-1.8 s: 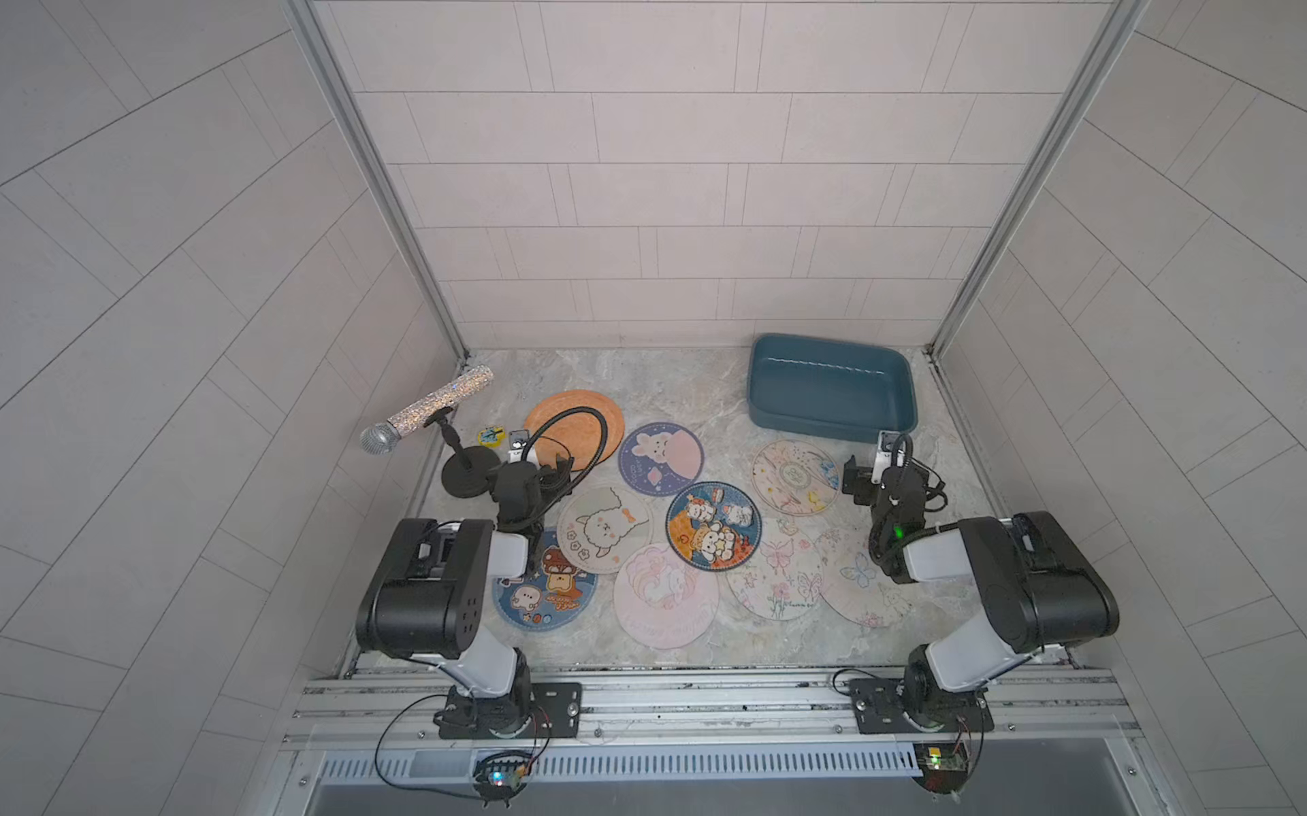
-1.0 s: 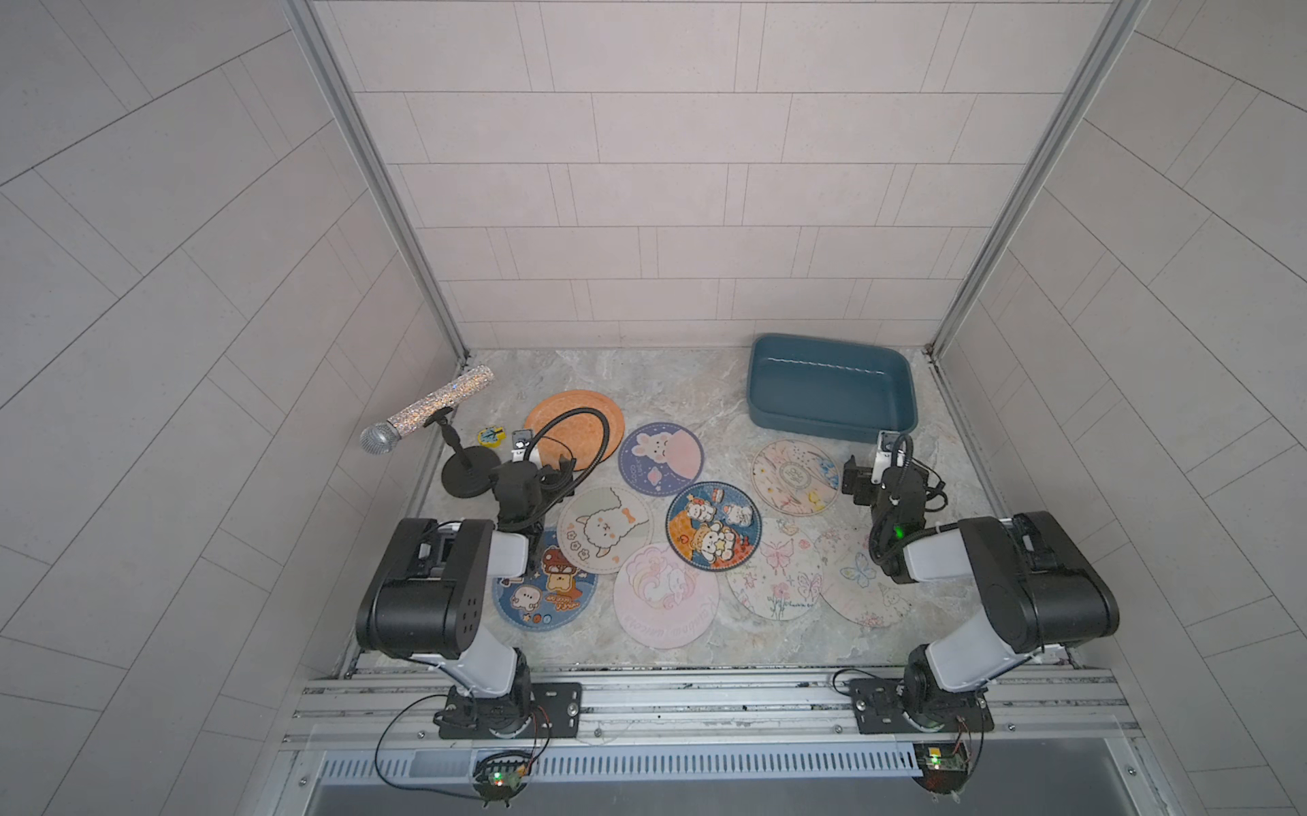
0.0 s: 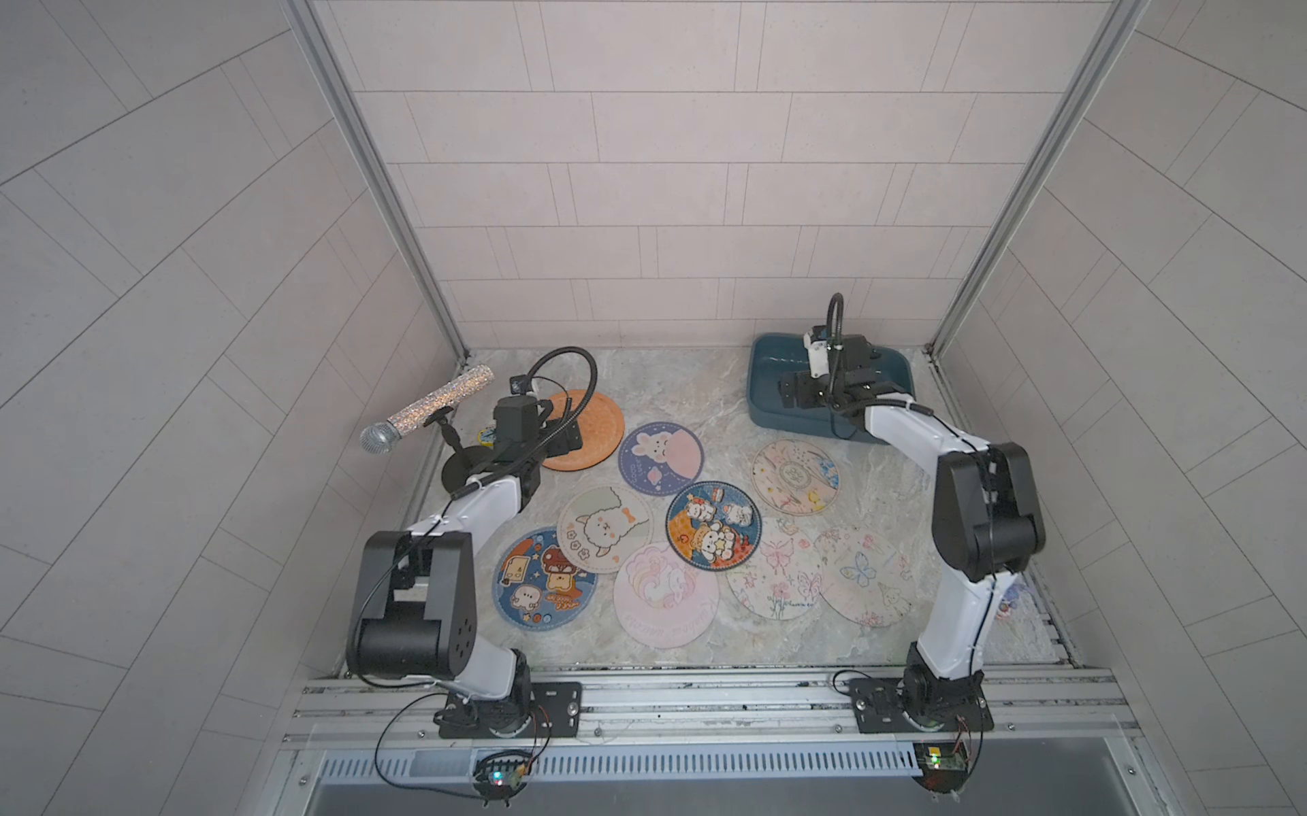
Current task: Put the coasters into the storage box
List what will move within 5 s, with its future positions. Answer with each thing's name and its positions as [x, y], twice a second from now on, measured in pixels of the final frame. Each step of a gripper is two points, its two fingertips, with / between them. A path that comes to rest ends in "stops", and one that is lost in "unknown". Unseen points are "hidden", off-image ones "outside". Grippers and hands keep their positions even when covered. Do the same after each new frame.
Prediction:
teal storage box: [831, 386] [825, 388] [815, 390] [813, 390] [813, 390] [800, 388] [783, 385] [765, 383] [740, 380] [732, 379] [729, 378]
right gripper: [782, 379]/[780, 404] [735, 379]/[730, 402] [711, 389]/[705, 413] [803, 353]/[799, 375] [868, 356]/[864, 380] [866, 361]/[861, 385] [850, 363]/[846, 386] [833, 365]/[829, 388] [811, 363]/[807, 388] [802, 363]/[799, 388] [801, 363]/[798, 388]

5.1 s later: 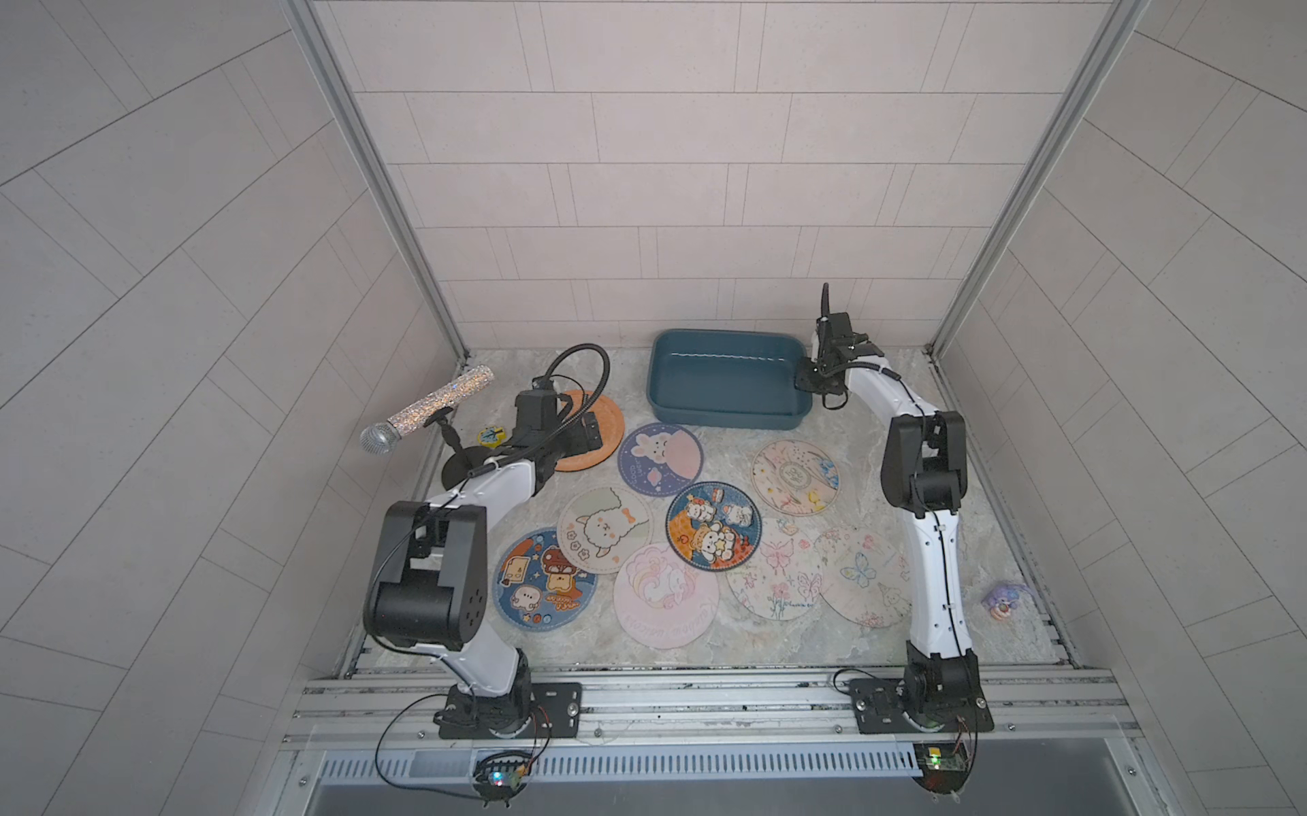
blue and orange cartoon coaster: [713, 526] [713, 526] [713, 526] [713, 526] [713, 526] [713, 526] [715, 525] [716, 524] [725, 459] [716, 379] [721, 366]
left gripper: [594, 416]/[600, 447] [627, 440]/[632, 471] [659, 464]/[663, 494] [681, 485]/[683, 518] [685, 492]/[687, 524] [687, 496]/[691, 524] [689, 497]/[693, 523] [692, 498]/[696, 522] [678, 463]/[685, 493] [667, 458]/[676, 489] [659, 457]/[667, 486]
right gripper: [801, 363]/[798, 388] [794, 399]/[788, 425] [787, 435]/[778, 462] [769, 479]/[758, 508] [757, 490]/[745, 518] [755, 499]/[745, 526] [752, 505]/[743, 525] [748, 511]/[742, 524] [736, 453]/[732, 462] [725, 380]/[721, 386] [729, 367]/[725, 373]

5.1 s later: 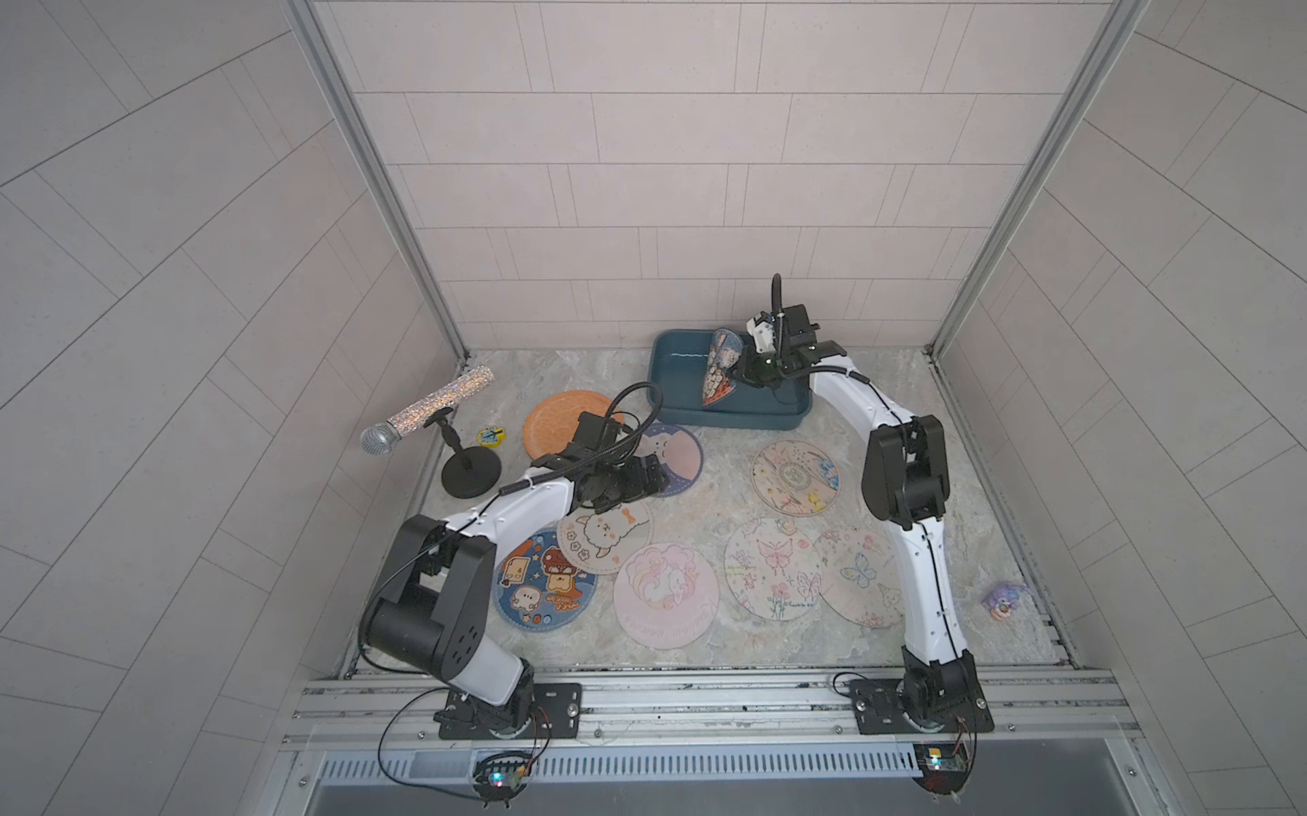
blue and orange cartoon coaster: [723, 367] [732, 375] [742, 382] stops
purple bunny coaster: [660, 459] [660, 459] [660, 459] [660, 459] [660, 459] [660, 459] [660, 459] [660, 459] [660, 459] [668, 450] [689, 408]
left gripper: [658, 457]/[666, 486] [652, 448]/[660, 476] [647, 438]/[654, 467] [640, 430]/[646, 459] [638, 432]/[644, 460] [641, 432]/[647, 457] stops
right gripper: [731, 367]/[727, 373] [741, 366]/[735, 379] [750, 364]/[742, 385] [732, 394]/[723, 419] [703, 430]/[693, 457] [697, 434]/[689, 462] [690, 438]/[682, 466] [684, 441]/[676, 467] [685, 447]/[680, 465] [693, 447]/[689, 457] [709, 408]/[705, 416]

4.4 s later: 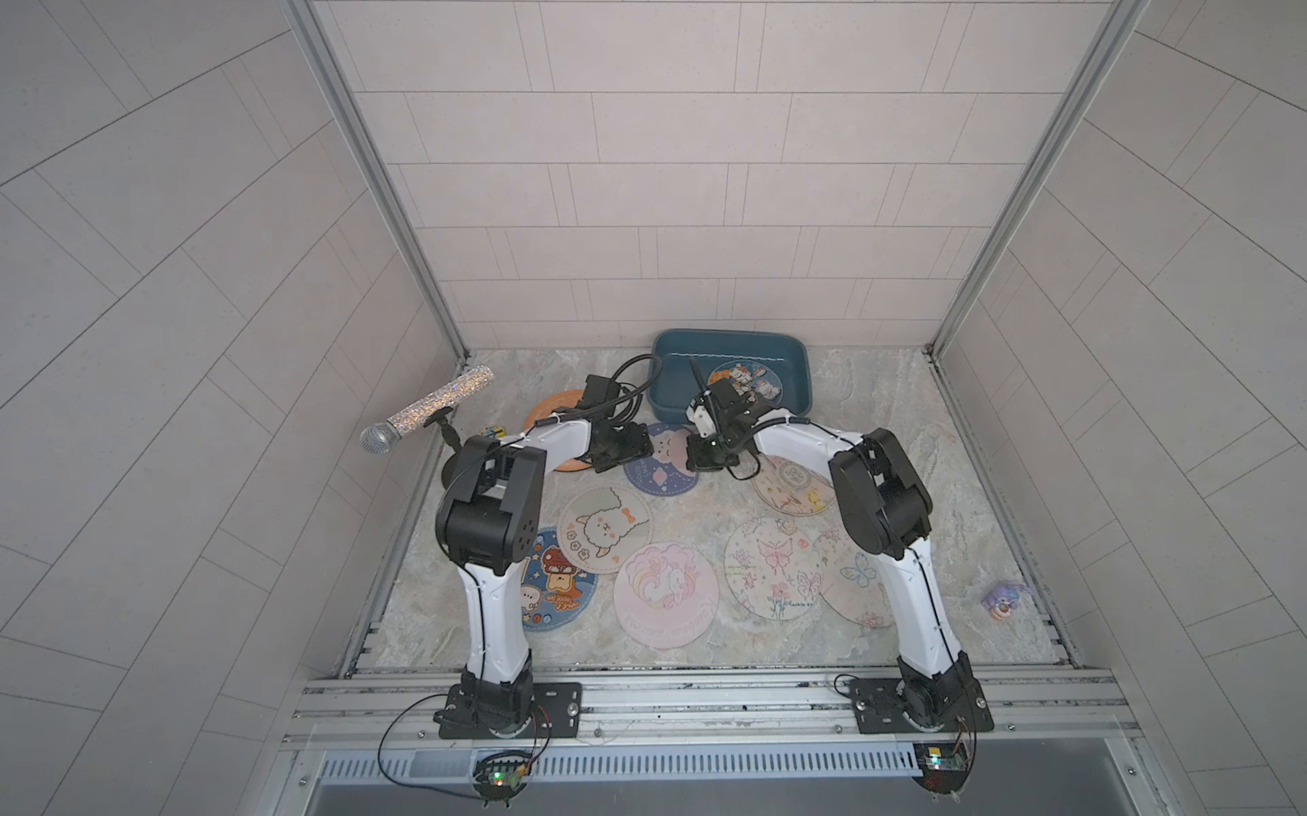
purple bunny coaster: [664, 459] [685, 417] [706, 374] [726, 373] [735, 386] stops
left gripper: [647, 430]/[653, 453] [646, 429]/[653, 454] [644, 427]/[653, 455] [643, 426]/[653, 455] [647, 427]/[656, 456] [664, 427]/[672, 456] [706, 432]/[713, 461] [748, 440]/[755, 471] [766, 444]/[774, 471] stops
right gripper: [690, 455]/[686, 465] [706, 416]/[701, 424] [721, 377]/[717, 384] [737, 371]/[734, 378] [749, 370]/[745, 388] [790, 376]/[780, 403] [836, 410]/[822, 438] [838, 441]/[826, 469] [836, 443]/[823, 469] [832, 446]/[820, 469] [826, 455]/[818, 470]

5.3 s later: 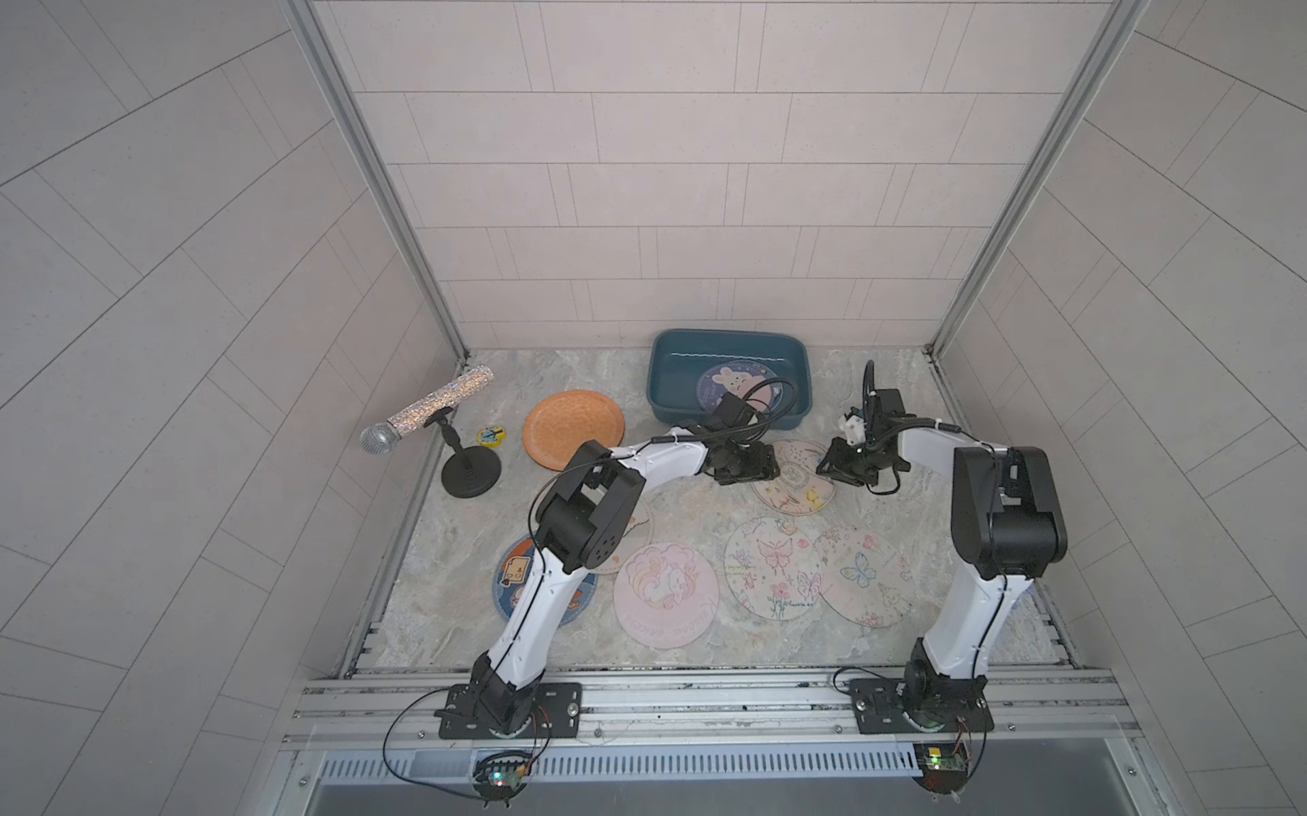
cream coaster with colorful doodles: [792, 477] [788, 473] [783, 455] [763, 402] [729, 364] [721, 372] [727, 385] stops
left gripper: [772, 447]/[780, 475] [759, 447]/[768, 475] [723, 436]/[734, 463] [688, 432]/[700, 459] [672, 437]/[685, 462] [662, 437]/[676, 463] [654, 438]/[666, 466] [631, 452]/[641, 480] [601, 472]/[611, 501] [586, 489]/[598, 519] [587, 499]/[598, 528]
right gripper: [823, 461]/[817, 471] [817, 458]/[811, 465] [800, 439]/[795, 445] [776, 385]/[772, 391] [744, 348]/[740, 355] [741, 359]/[736, 366] [751, 361]/[743, 379] [728, 382]/[719, 407] [689, 426]/[679, 453] [659, 464]/[648, 492] [649, 477]/[640, 506]

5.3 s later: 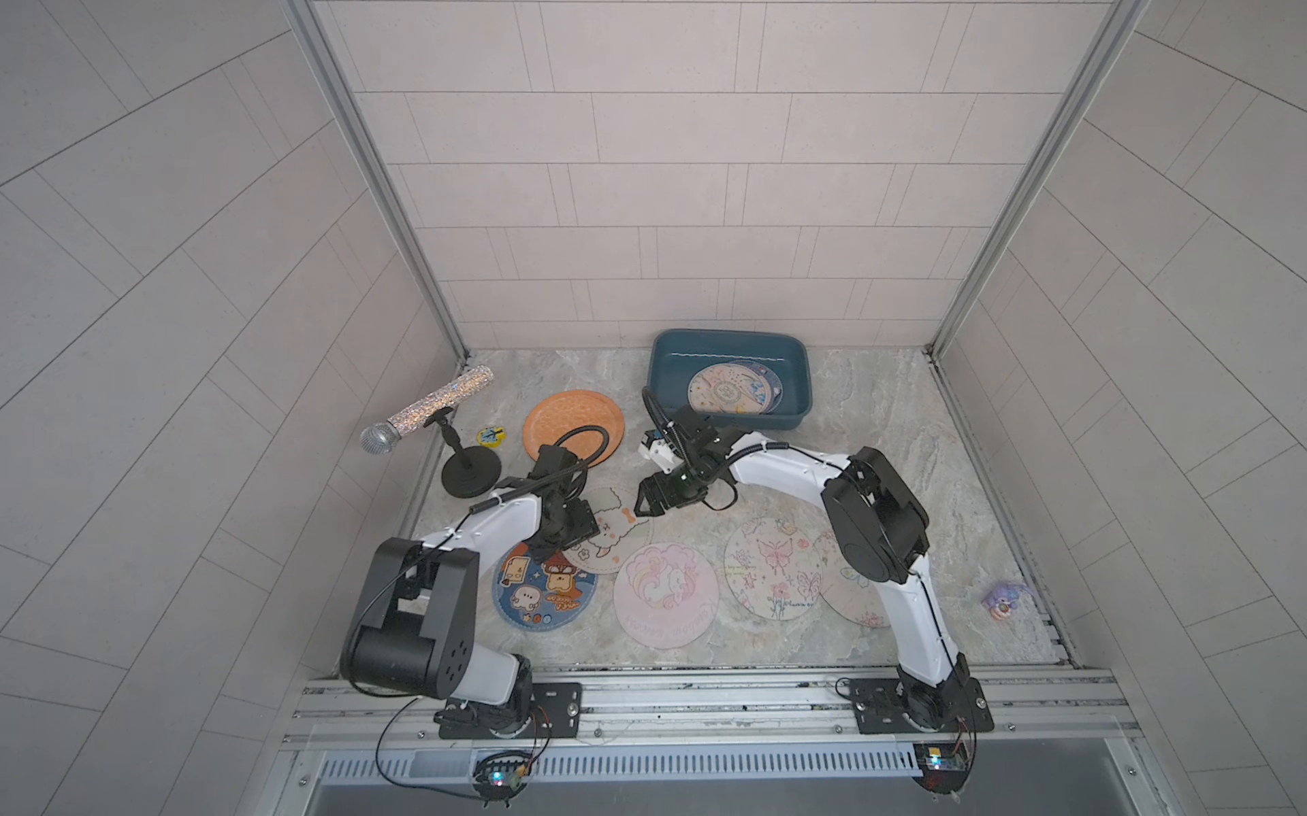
white alpaca coaster: [602, 528] [602, 528] [602, 528] [602, 528] [604, 528] [611, 526] [615, 512] [652, 446] [696, 392] [715, 369] [719, 377]
left gripper: [588, 504]/[598, 532] [586, 504]/[597, 532] [584, 504]/[595, 532] [584, 504]/[594, 532] [588, 500]/[598, 526] [598, 510]/[602, 522] [607, 496]/[609, 502] [646, 433]/[648, 439] [691, 381]/[693, 387] [719, 357]/[721, 363] [717, 365]/[719, 371]
right gripper: [643, 483]/[635, 512] [638, 487]/[632, 515] [632, 488]/[626, 516] [628, 488]/[621, 516] [627, 488]/[621, 516] [627, 488]/[621, 516] [672, 473]/[660, 504] [711, 465]/[694, 492] [740, 460]/[720, 485] [749, 459]/[729, 486] [752, 461]/[731, 486]

